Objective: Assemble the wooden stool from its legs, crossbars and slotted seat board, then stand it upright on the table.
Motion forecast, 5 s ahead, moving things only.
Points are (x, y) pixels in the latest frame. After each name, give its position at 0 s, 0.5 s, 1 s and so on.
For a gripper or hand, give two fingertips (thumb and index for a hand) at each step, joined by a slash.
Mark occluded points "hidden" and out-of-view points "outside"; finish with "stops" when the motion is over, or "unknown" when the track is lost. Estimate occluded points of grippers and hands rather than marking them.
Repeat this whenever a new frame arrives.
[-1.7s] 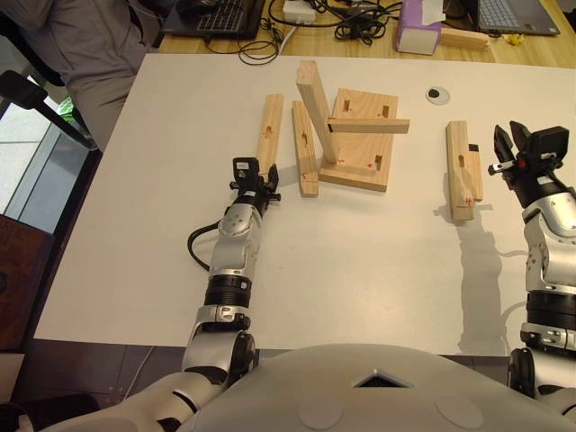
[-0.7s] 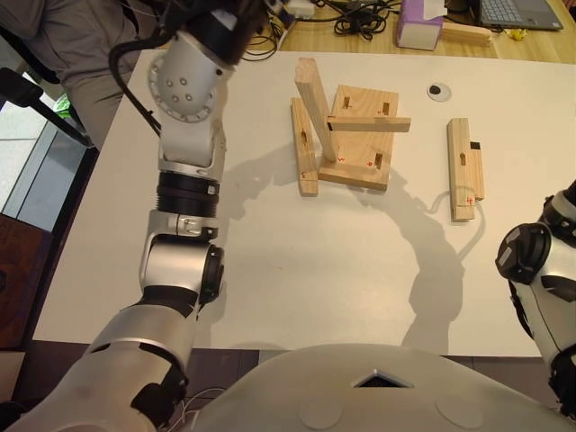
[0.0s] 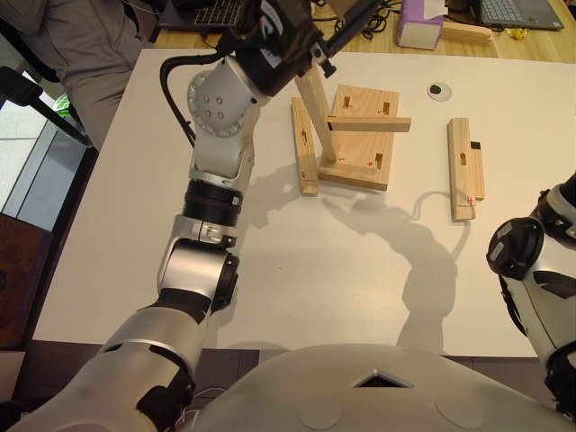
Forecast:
slotted wooden leg: (340, 3) hidden hidden hidden (463, 122) (458, 130) (471, 121) (467, 120) (457, 119) (446, 119) (444, 120)
left gripper: (329, 0)/(378, 0) (309, 0)/(374, 0) (259, 15)/(325, 13) (189, 40)/(247, 36) (133, 59)/(184, 54) (135, 55)/(185, 50) (138, 56)/(188, 50) (137, 57)/(188, 51) (138, 58)/(189, 52) (137, 62)/(187, 55) (139, 64)/(188, 58)
right gripper: outside outside outside outside (532, 76)/(527, 85) (519, 87)/(515, 96) (531, 75)/(526, 85) (531, 76)/(525, 86) (514, 69)/(509, 78) (499, 68)/(494, 78) (498, 69)/(492, 79)

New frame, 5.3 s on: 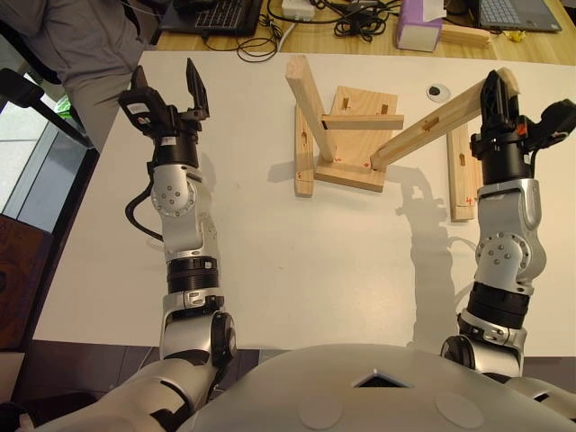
slotted seat board with attached leg and crossbar: (348, 131) (369, 133) (385, 134) (393, 134) (395, 134) (395, 135) (395, 135) (400, 131) (404, 129) (404, 129) (406, 134)
slotted wooden leg: (442, 121) (460, 116) (472, 115) (474, 117) (476, 112) (476, 110) (474, 108) (483, 104) (491, 102) (489, 103) (493, 104)
left gripper: (140, 65)/(189, 58) (140, 65)/(190, 56) (141, 65)/(190, 56) (142, 66)/(189, 57) (162, 59)/(211, 53) (202, 44)/(255, 44) (206, 47)/(258, 45) (205, 51)/(256, 48) (204, 55)/(254, 50) (206, 58)/(255, 55) (206, 60)/(255, 58)
right gripper: (493, 70)/(489, 79) (505, 63)/(500, 73) (510, 65)/(506, 74) (509, 69)/(504, 78) (511, 61)/(506, 71) (510, 59)/(507, 69) (505, 58)/(502, 67) (495, 78)/(512, 83) (490, 93)/(524, 94) (558, 20)/(574, 13) (433, 95)/(441, 94)

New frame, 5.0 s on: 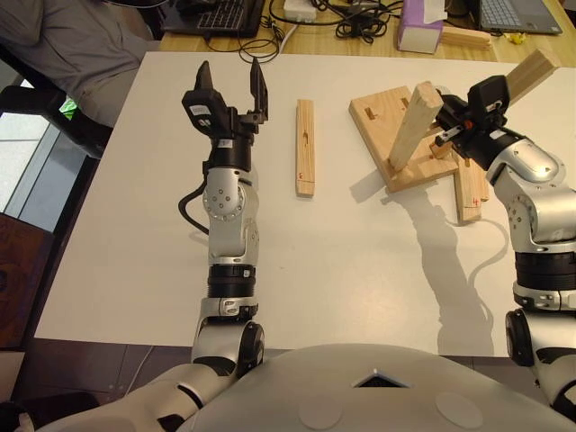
slotted seat board with attached leg and crossbar: (406, 134) (407, 134) (408, 135) (409, 136) (409, 137) (409, 138) (410, 137) (426, 134) (468, 145) stops
slotted wooden leg: (493, 104) (495, 104) (497, 106) (500, 107) (500, 109) (500, 110) (502, 108) (516, 85) (522, 54) stops
wooden leg marked 4: (465, 171) (467, 170) (467, 170) (468, 170) (469, 170) (469, 170) (471, 170) (497, 167) (527, 161) stops
wooden crossbar with black tape: (481, 172) (482, 171) (483, 171) (484, 171) (484, 171) (484, 171) (486, 171) (510, 165) (553, 166) stops
left gripper: (206, 60)/(255, 58) (210, 60)/(259, 58) (212, 60)/(261, 57) (213, 58)/(262, 55) (211, 54)/(260, 51) (210, 51)/(259, 49) (215, 52)/(264, 51) (219, 57)/(266, 55) (220, 59)/(267, 58) stops
right gripper: (433, 95)/(441, 94) (450, 92)/(458, 91) (474, 59)/(486, 60) (496, 26)/(509, 29) (481, 67)/(489, 74) (449, 121)/(452, 130) (367, 192)/(370, 195) (395, 131)/(399, 131) (500, 120)/(504, 120) (436, 92)/(441, 91) (437, 105)/(441, 104)
human hand: outside outside outside outside outside outside outside outside (88, 0)/(94, 4) (99, 0)/(105, 4) (99, 0)/(105, 4)

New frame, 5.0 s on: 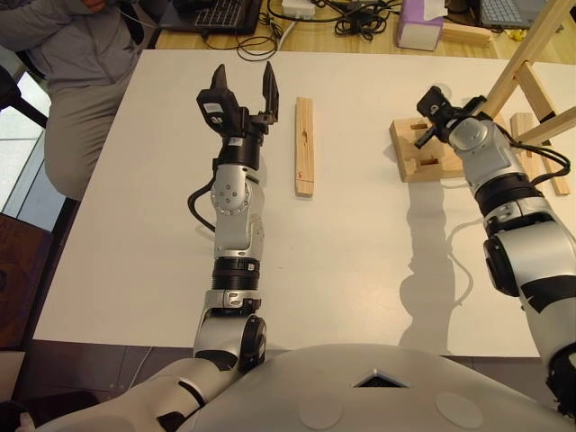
slotted seat board with attached leg and crossbar: (468, 145) (467, 145) (472, 161) (476, 176) (478, 183) (461, 167) (434, 146) (413, 132) stops
slotted wooden leg: (523, 53) (522, 53) (501, 70) (480, 86) (471, 93) (445, 82) (405, 66) (373, 54) stops
left gripper: (222, 63)/(268, 61) (221, 63)/(268, 60) (267, 83)/(309, 91) (312, 103)/(350, 121) (369, 166)/(393, 188) (386, 195)/(402, 218) (345, 137)/(376, 159) (295, 61)/(348, 82) (283, 51)/(345, 68) (270, 45)/(335, 59) (232, 23)/(306, 29)
right gripper: (437, 105)/(441, 104) (431, 131)/(435, 129) (461, 173)/(464, 173) (492, 215)/(494, 217) (505, 235)/(506, 238) (487, 220)/(488, 224) (501, 173)/(508, 171) (537, 125)/(552, 115) outside (544, 190)/(554, 188) outside
human hand: (99, 0)/(105, 4) (97, 0)/(103, 4) (110, 0)/(117, 4) (123, 0)/(131, 4) (142, 29)/(151, 35) (148, 48)/(156, 55) (144, 41)/(152, 49) (140, 35)/(148, 46) (138, 48)/(140, 56) outside outside

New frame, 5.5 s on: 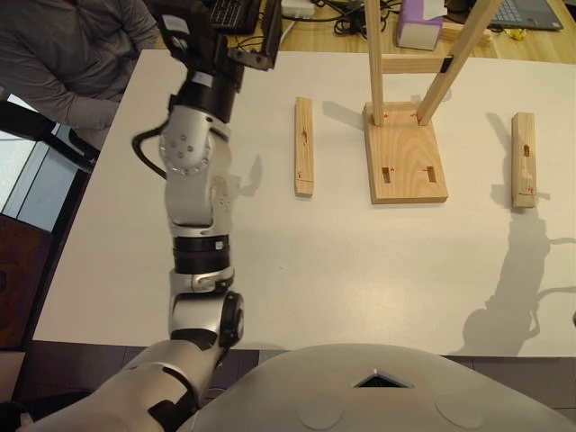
wooden crossbar with black tape: hidden hidden hidden (340, 121) (331, 97) (322, 73) (299, 84) (281, 104) (277, 105) (290, 108) (292, 99)
left gripper: (193, 0)/(277, 0) (301, 0)/(345, 9) (350, 33)/(370, 54) (349, 95)/(357, 129) (338, 68)/(351, 90) (327, 40)/(345, 52) (293, 55)/(307, 57) (266, 80)/(276, 77) (258, 83)/(270, 76) (275, 85)/(286, 80) (278, 73)/(290, 68)
right gripper: outside (396, 0)/(405, 0) (381, 33)/(391, 36) (352, 95)/(365, 104) (388, 110)/(403, 85) (425, 125)/(440, 65) (417, 173)/(433, 112) (395, 203)/(412, 151) (387, 203)/(404, 152) (384, 203)/(400, 151) (383, 203)/(399, 150)

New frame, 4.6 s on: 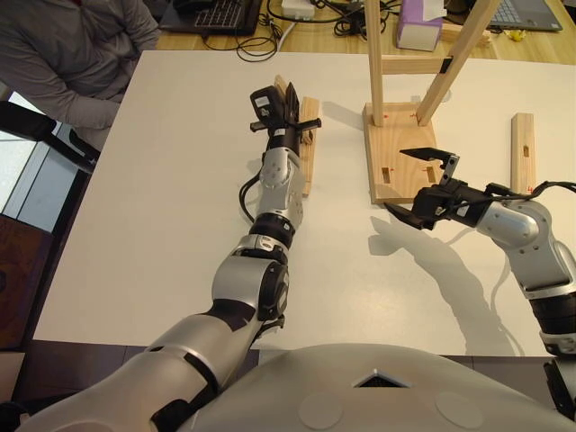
wooden leg marked 3: (306, 147) (306, 147) (307, 147) (306, 147) (306, 147) (305, 147) (303, 148) (301, 149) (298, 150) (296, 152) (292, 149)
left gripper: (280, 85)/(291, 81) (280, 75)/(291, 71) (287, 83)/(298, 79) (286, 82)/(297, 78) (286, 81)/(297, 78) (284, 81)/(295, 78) (282, 83)/(292, 80) (279, 85)/(290, 82) (283, 85)/(293, 83) (284, 80)/(300, 79) (257, 33)/(297, 28)

